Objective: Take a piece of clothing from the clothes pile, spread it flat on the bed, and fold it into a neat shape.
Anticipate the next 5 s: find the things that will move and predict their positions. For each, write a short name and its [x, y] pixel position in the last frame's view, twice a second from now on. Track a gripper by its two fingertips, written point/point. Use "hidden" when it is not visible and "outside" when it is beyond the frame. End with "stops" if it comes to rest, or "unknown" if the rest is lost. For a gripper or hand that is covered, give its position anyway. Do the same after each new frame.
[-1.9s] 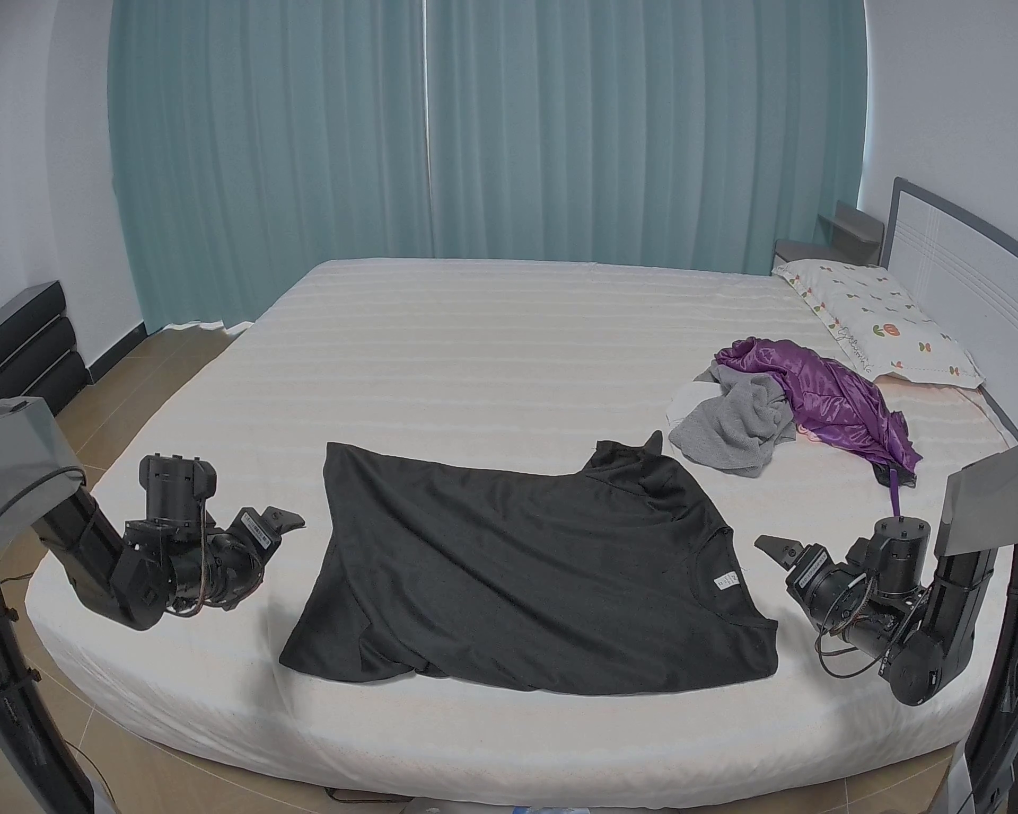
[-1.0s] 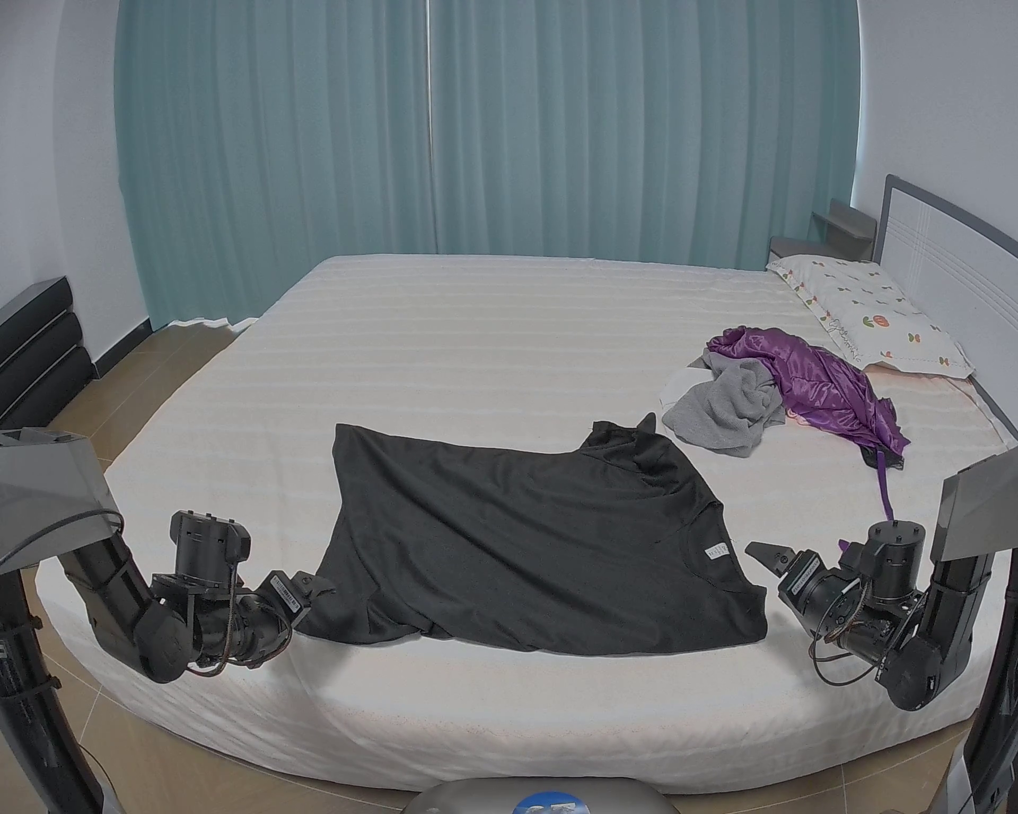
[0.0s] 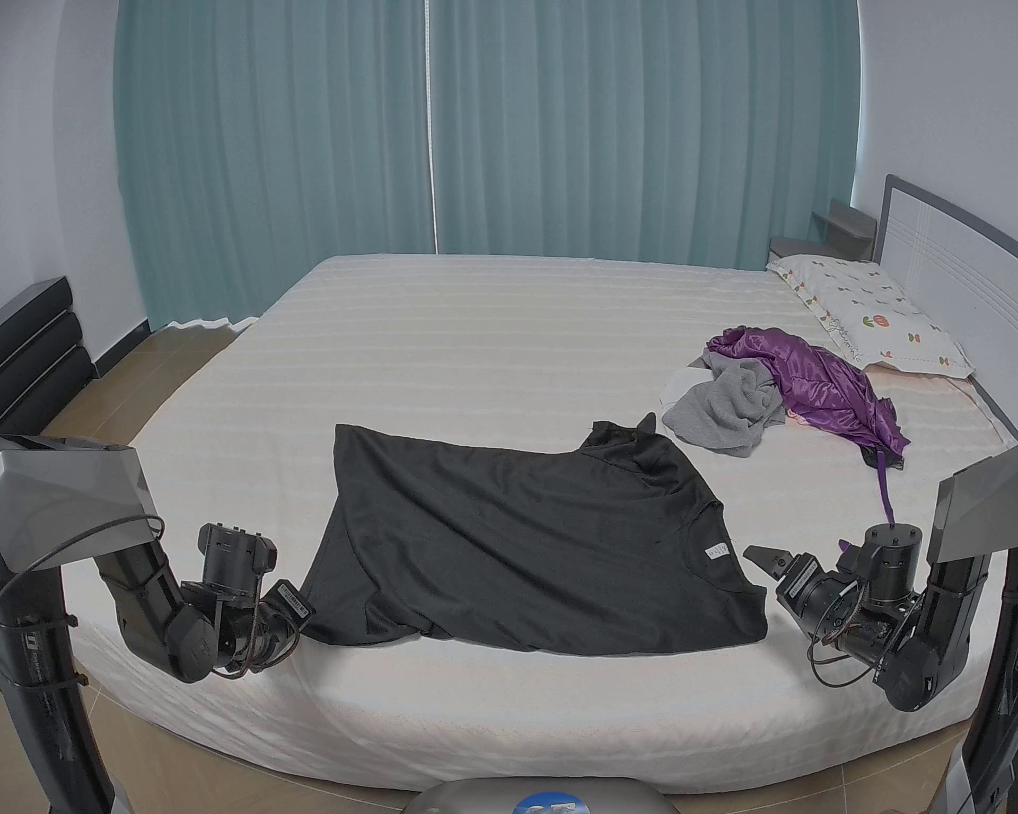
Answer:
black T-shirt: [530, 544] [525, 544] [522, 544] [519, 545] [515, 543] [509, 538] [500, 529] stops
robot's left gripper: [297, 620]/[300, 617] [279, 614]/[282, 610] [271, 615]/[274, 612] [262, 619]/[265, 616] [258, 619]/[261, 616] [259, 617]/[262, 614] [262, 615]/[265, 612] [265, 620]/[268, 617] stops
robot's right gripper: [748, 553]/[781, 597] [745, 562]/[778, 604] [730, 591]/[769, 627] [727, 594]/[759, 622] [743, 584]/[746, 587] [740, 527]/[742, 530] [716, 462]/[718, 465] [685, 451]/[699, 465] [692, 448]/[728, 489] [690, 510]/[730, 550] [672, 542]/[684, 552]

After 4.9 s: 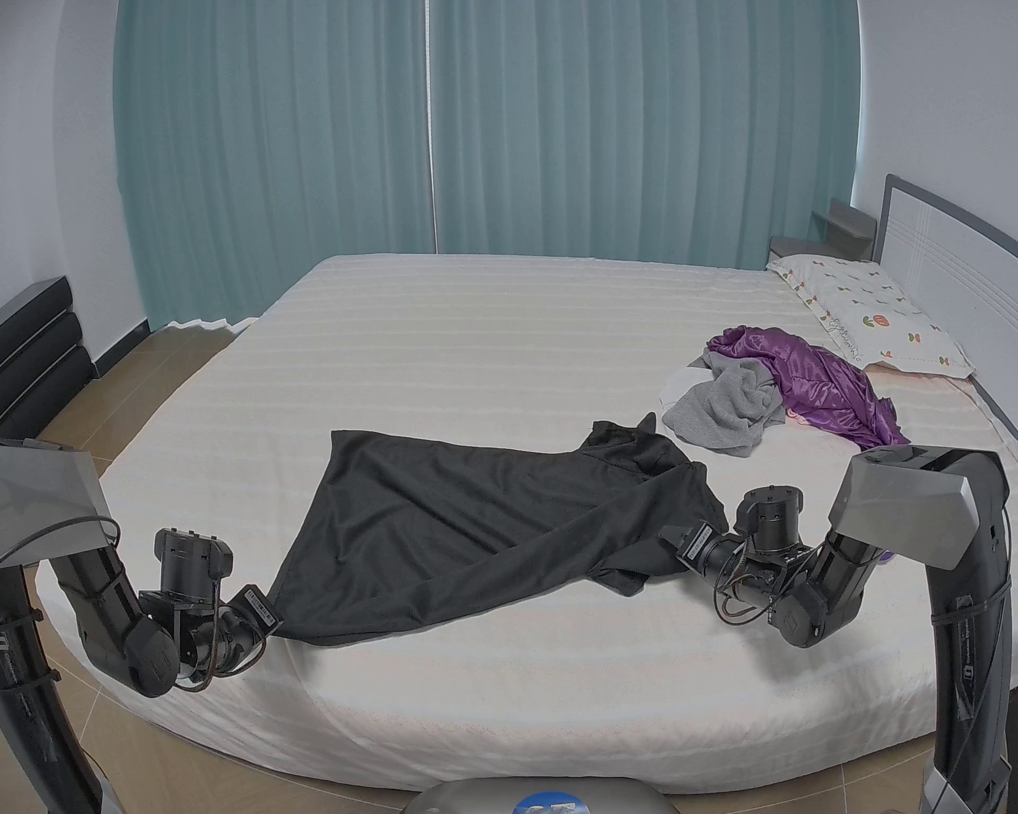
black T-shirt: [496, 525] [504, 530] [520, 544] [527, 560] [535, 577] [536, 580] [536, 580] [535, 574] [533, 566] stops
robot's left gripper: [265, 623]/[268, 620] [264, 623]/[268, 620] [256, 619]/[259, 616] [247, 635]/[251, 633] [248, 639]/[251, 637] stops
robot's right gripper: [666, 532]/[694, 556] [698, 556]/[701, 559] [747, 589]/[750, 592] [770, 649]/[773, 651] [732, 655]/[777, 682] [745, 636]/[787, 667] [760, 636]/[763, 639] [763, 603]/[765, 605] [757, 554]/[759, 556] [738, 531]/[763, 556] [753, 547]/[788, 583]

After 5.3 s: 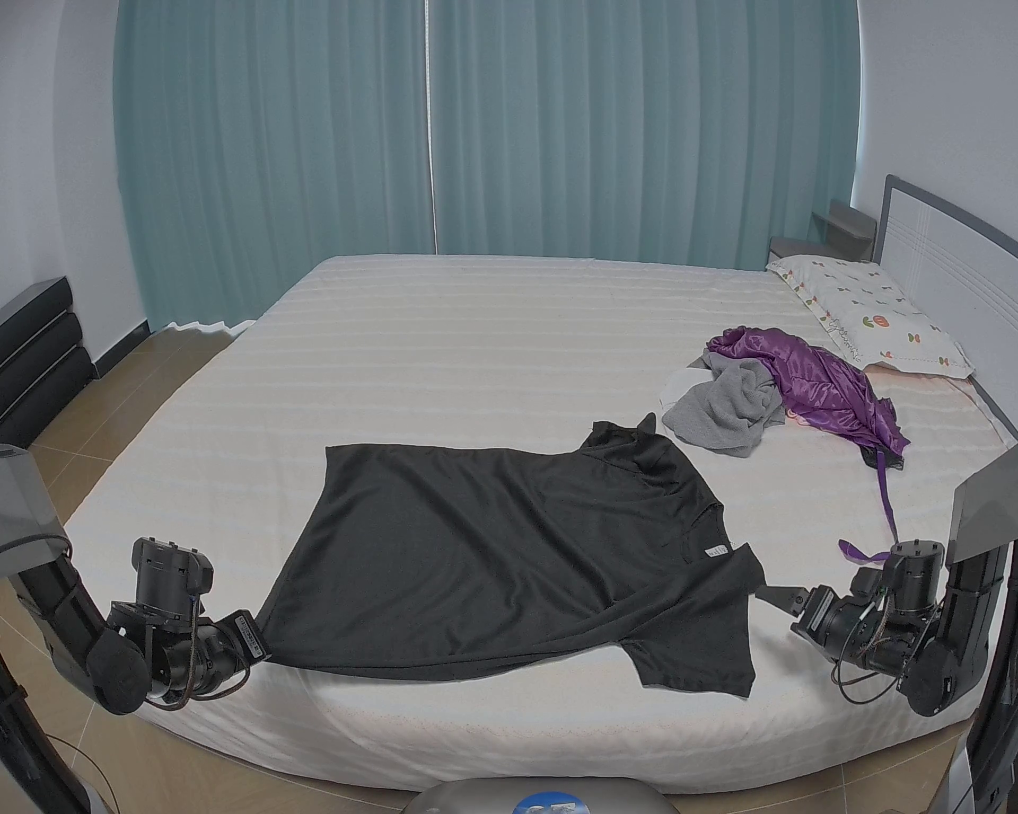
robot's right gripper: [760, 591]/[794, 625] [741, 633]/[778, 662] [736, 638]/[775, 666] [732, 643]/[772, 671] [729, 648]/[769, 675] [723, 655]/[763, 681] [717, 657]/[759, 683] [705, 643]/[747, 669] [714, 637]/[756, 663] [706, 637]/[749, 662] [736, 661]/[738, 662]

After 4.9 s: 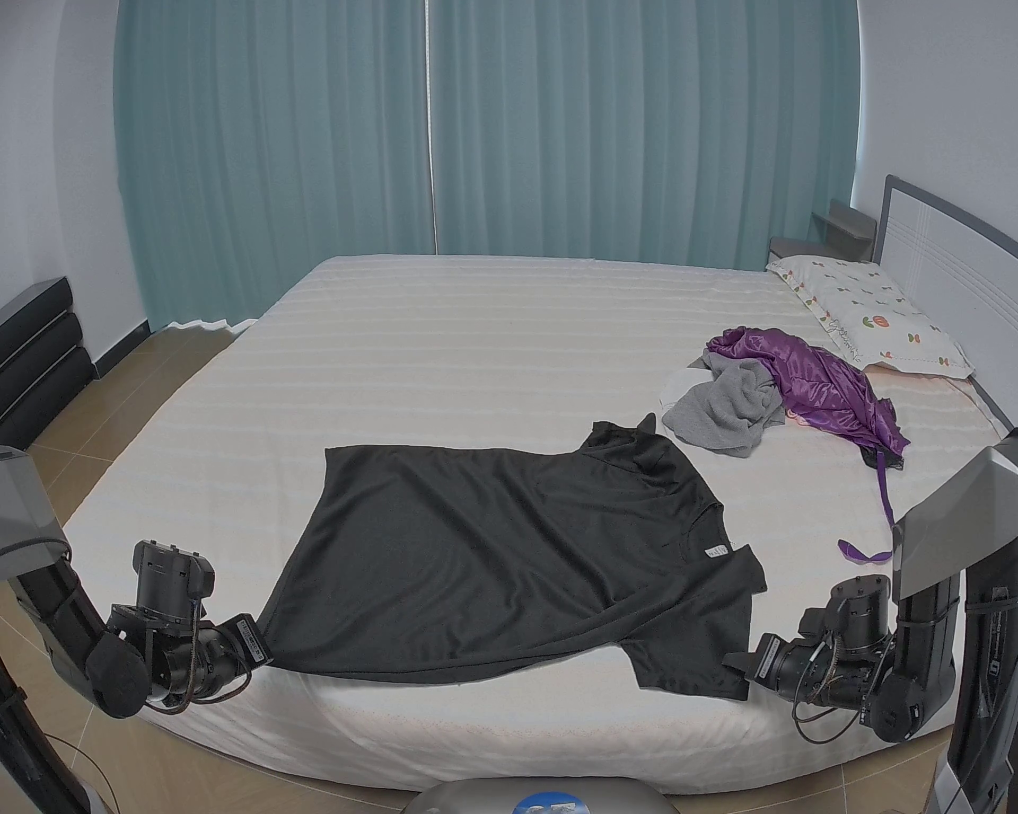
black T-shirt: [531, 564] [534, 568] [533, 580] [533, 589] [533, 591] stops
robot's left gripper: [254, 649]/[258, 647] [246, 644]/[250, 642] [232, 646]/[236, 644] [232, 659]/[236, 658] [233, 661]/[237, 660] [233, 660]/[237, 659] [234, 662]/[238, 660] [234, 662]/[238, 661] [234, 667]/[239, 666] [234, 676]/[238, 675] [230, 688]/[264, 682]
robot's right gripper: [727, 658]/[730, 660] [758, 655]/[760, 656] [775, 689]/[777, 690] [769, 712]/[774, 714] [747, 670]/[795, 691] [730, 631]/[777, 655] [742, 619]/[784, 647] [763, 643]/[765, 645] [778, 667]/[781, 668] [784, 665]/[786, 666] [764, 651]/[794, 668]

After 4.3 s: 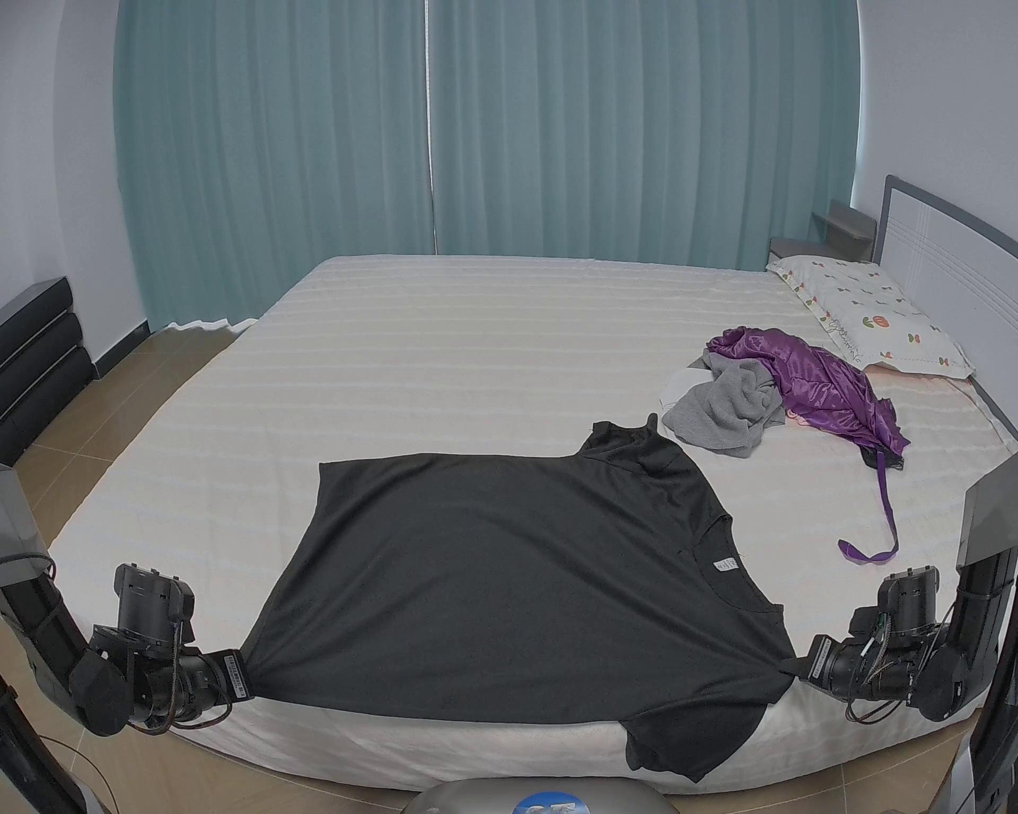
black T-shirt: [536, 596] [535, 598] [535, 600] [534, 601] [551, 602] [567, 606] [571, 624] [571, 635] stops
robot's left gripper: [234, 675]/[238, 674] [240, 684]/[245, 683] [213, 684]/[279, 669] [219, 665]/[278, 636] [221, 662]/[278, 630] [225, 661]/[281, 629] [233, 630]/[285, 587] [267, 561]/[317, 516] [313, 512]/[358, 468] [324, 510]/[361, 463] [324, 512]/[360, 466]
robot's right gripper: [783, 666]/[786, 668] [779, 660]/[783, 662] [770, 624]/[806, 656] [784, 598]/[814, 639] [781, 595]/[810, 636] [781, 595]/[810, 636] [778, 597]/[808, 637] [777, 597]/[807, 639] [777, 598]/[806, 639] [775, 600]/[805, 642] [771, 604]/[801, 645]

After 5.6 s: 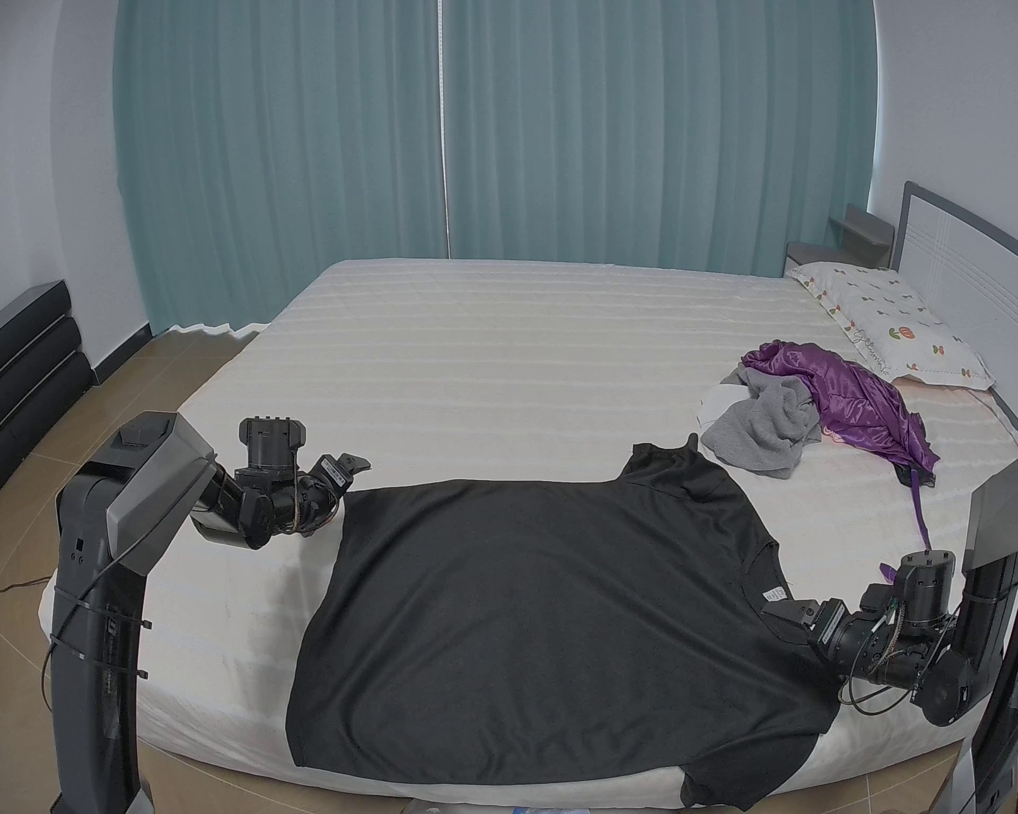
black T-shirt: [571, 636] [571, 636] [568, 633] [562, 628] [558, 626] [557, 626] [557, 628] [557, 628] [557, 628] [558, 628] [553, 617]
robot's left gripper: [331, 510]/[367, 465] [344, 512]/[377, 474] [349, 479]/[351, 476] [335, 457]/[337, 455] [330, 448]/[331, 445] [328, 451]/[329, 449] [327, 460]/[328, 457] [325, 462]/[327, 459] [326, 462]/[327, 459] [325, 463]/[327, 460] [321, 454]/[323, 452]
robot's right gripper: [768, 609]/[798, 649] [767, 609]/[798, 649] [768, 607]/[798, 647] [768, 601]/[798, 641] [741, 591]/[773, 628] [711, 544]/[749, 583] [681, 470]/[723, 512] [680, 453]/[727, 482] [687, 451]/[732, 477] [709, 471]/[711, 473] [741, 440]/[743, 442]

